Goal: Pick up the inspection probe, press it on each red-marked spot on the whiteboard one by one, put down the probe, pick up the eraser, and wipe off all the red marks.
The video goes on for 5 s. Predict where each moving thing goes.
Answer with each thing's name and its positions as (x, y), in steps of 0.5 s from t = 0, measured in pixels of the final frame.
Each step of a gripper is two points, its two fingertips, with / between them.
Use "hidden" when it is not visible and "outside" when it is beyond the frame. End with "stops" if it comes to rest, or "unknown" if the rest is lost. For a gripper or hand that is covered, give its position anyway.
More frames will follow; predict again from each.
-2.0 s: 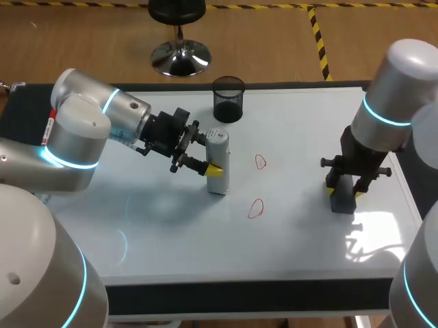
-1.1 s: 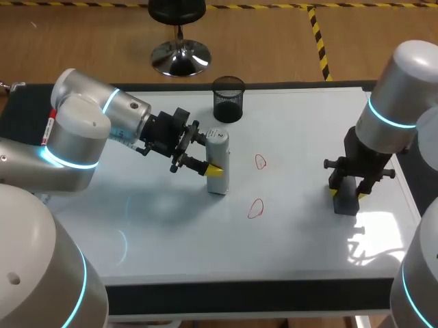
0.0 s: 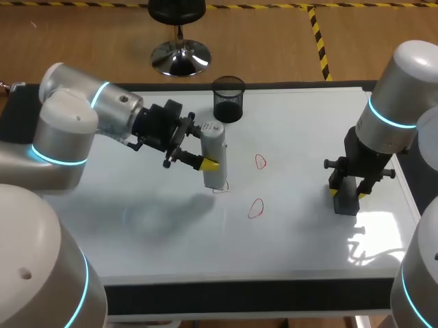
white cylindrical inspection probe: (214, 155) (205, 145) (183, 131) (154, 121) (128, 116) (113, 116) stops
black whiteboard eraser: (346, 195) (346, 195) (346, 195) (346, 195) (346, 195) (346, 195) (345, 195) (337, 188) (311, 174) (281, 165) (254, 159)
robot's left gripper: (226, 147)/(220, 164) (219, 138)/(213, 154) (198, 125)/(192, 141) (166, 113)/(161, 128) (137, 108)/(133, 123) (123, 107)/(119, 123) stops
robot's right gripper: (334, 195)/(352, 198) (334, 195)/(352, 198) (334, 195)/(352, 198) (333, 195)/(352, 198) (333, 195)/(352, 198) (333, 195)/(352, 198) (333, 195)/(352, 198) (327, 190)/(346, 192) (301, 175)/(319, 177) (270, 167)/(288, 169) (241, 163)/(259, 166)

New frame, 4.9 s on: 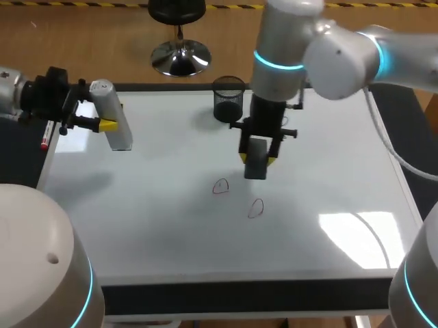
black whiteboard eraser: (257, 159) (242, 159) (227, 160) (212, 161) (190, 176) (189, 183) (192, 188) (201, 191) (211, 194) (224, 195) (220, 191)
robot's right gripper: (247, 163)/(265, 166) (220, 167)/(239, 168) (219, 167)/(237, 167) (205, 166)/(224, 165) (184, 179)/(202, 178) (181, 186)/(198, 185) (183, 188)/(200, 188) (189, 195)/(207, 195) (203, 195)/(221, 196) (218, 197)/(236, 199) (212, 191)/(230, 192)

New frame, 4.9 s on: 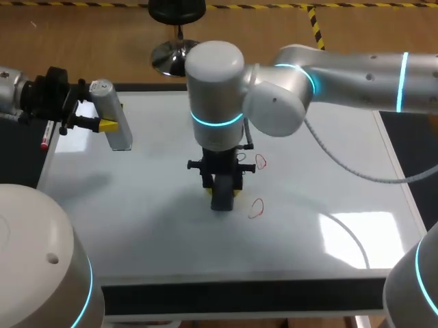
black whiteboard eraser: (222, 193) (209, 183) (203, 181) (212, 180) (221, 182) (230, 188) (227, 187) (217, 186) (217, 187) (222, 190) (248, 202)
robot's right gripper: (215, 193)/(233, 195) (202, 185)/(220, 185) (197, 184)/(214, 183) (205, 183)/(222, 184) (214, 185)/(232, 187) (222, 192)/(240, 194) (222, 192)/(240, 193) (206, 184)/(225, 182) (208, 186)/(227, 184) (209, 188)/(228, 187) (235, 202)/(255, 203)

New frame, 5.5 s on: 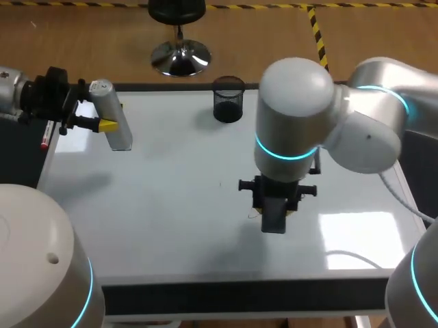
white cylindrical inspection probe: (111, 115) (111, 115) (111, 115) (111, 115) (111, 115) (110, 116) (107, 125) (102, 142) (99, 160) (112, 174) (140, 184)
black whiteboard eraser: (274, 215) (302, 220) (318, 219) (331, 217) (336, 217) stops
robot's left gripper: (122, 106)/(118, 122) (122, 106)/(118, 122) (122, 106)/(118, 122) (122, 106)/(118, 122) (122, 106)/(118, 122) (122, 107)/(118, 123) (119, 115)/(114, 131) (113, 133)/(109, 150) (109, 150)/(104, 168) (123, 164)/(119, 184) (152, 175)/(148, 194)
robot's right gripper: (262, 211)/(283, 213) (289, 216)/(310, 219) (315, 217)/(337, 219) (321, 213)/(342, 216) stops

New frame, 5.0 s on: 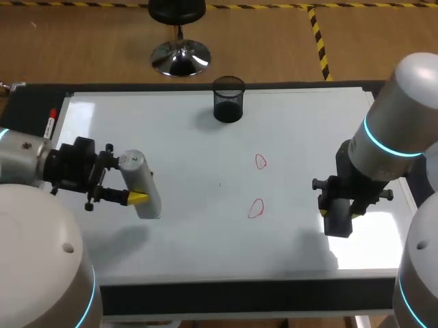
white cylindrical inspection probe: (140, 184) (170, 193) (197, 198) (222, 197) (240, 188) (251, 186) (255, 184) (260, 184) stops
robot's left gripper: (152, 175)/(148, 194) (183, 183)/(178, 203) (210, 191)/(205, 211) (236, 190)/(231, 210) (254, 179)/(250, 197) (263, 178)/(260, 196) (266, 176)/(264, 193) stops

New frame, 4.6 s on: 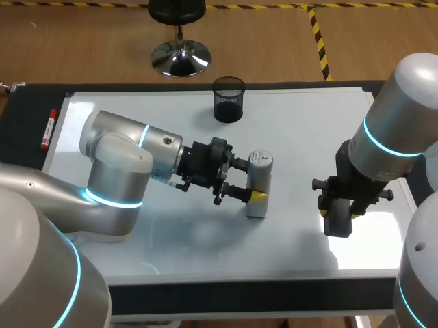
white cylindrical inspection probe: (259, 184) (259, 184) (259, 184) (259, 183) (258, 181) (258, 174) (255, 166) (238, 161) (218, 155) (186, 150) (161, 146)
robot's left gripper: (269, 177)/(267, 195) (269, 177)/(267, 195) (269, 177)/(267, 195) (269, 177)/(267, 195) (267, 175)/(265, 193) (271, 165)/(269, 183) (270, 161)/(267, 180) (253, 156)/(251, 175) (229, 147)/(227, 165) (198, 142)/(196, 160) (172, 138)/(170, 156)

